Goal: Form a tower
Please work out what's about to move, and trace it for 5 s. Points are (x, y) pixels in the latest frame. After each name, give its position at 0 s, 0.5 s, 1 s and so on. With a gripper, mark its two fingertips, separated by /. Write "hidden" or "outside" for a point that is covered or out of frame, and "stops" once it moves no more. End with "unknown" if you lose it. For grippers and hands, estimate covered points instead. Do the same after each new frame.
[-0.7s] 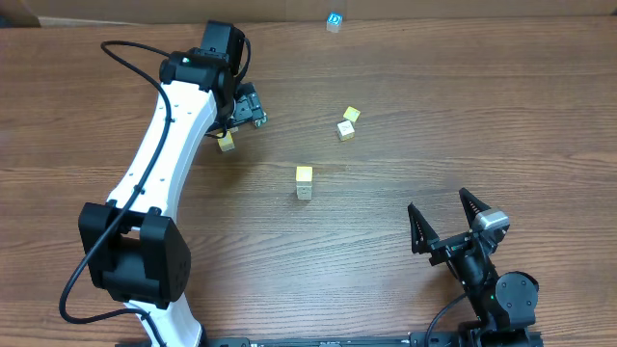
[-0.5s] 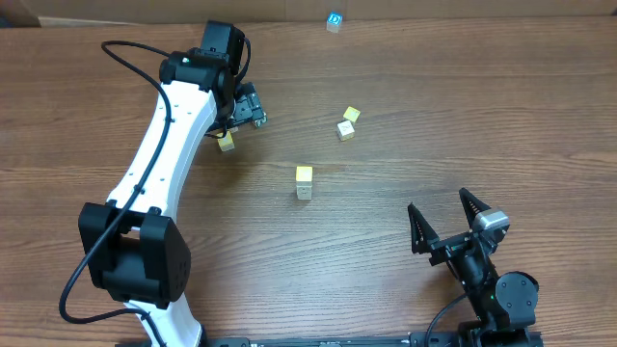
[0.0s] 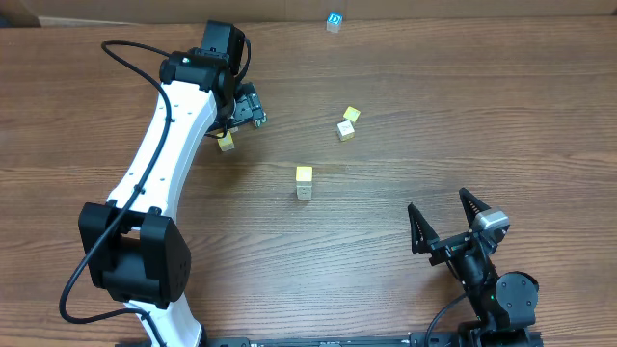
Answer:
robot's left gripper: (201, 130)/(247, 113) (201, 130)/(247, 113) (202, 126)/(247, 109) (215, 124)/(256, 107) (213, 139)/(253, 121) (208, 165)/(247, 148) (206, 165)/(246, 149) (198, 182)/(237, 167) (191, 187)/(234, 176) (187, 198)/(231, 189) (183, 209)/(228, 202)

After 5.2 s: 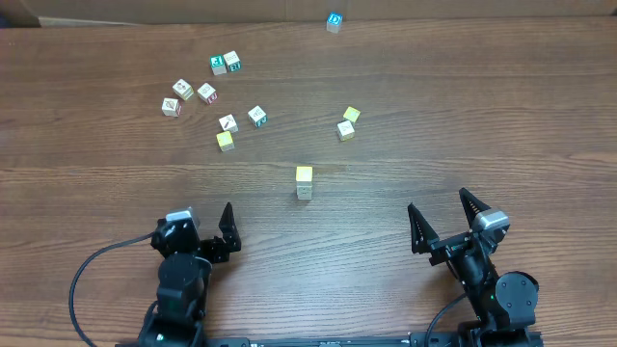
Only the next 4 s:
robot's left gripper: (180, 215)/(226, 207) (169, 207)/(219, 203) (150, 208)/(201, 200) stops

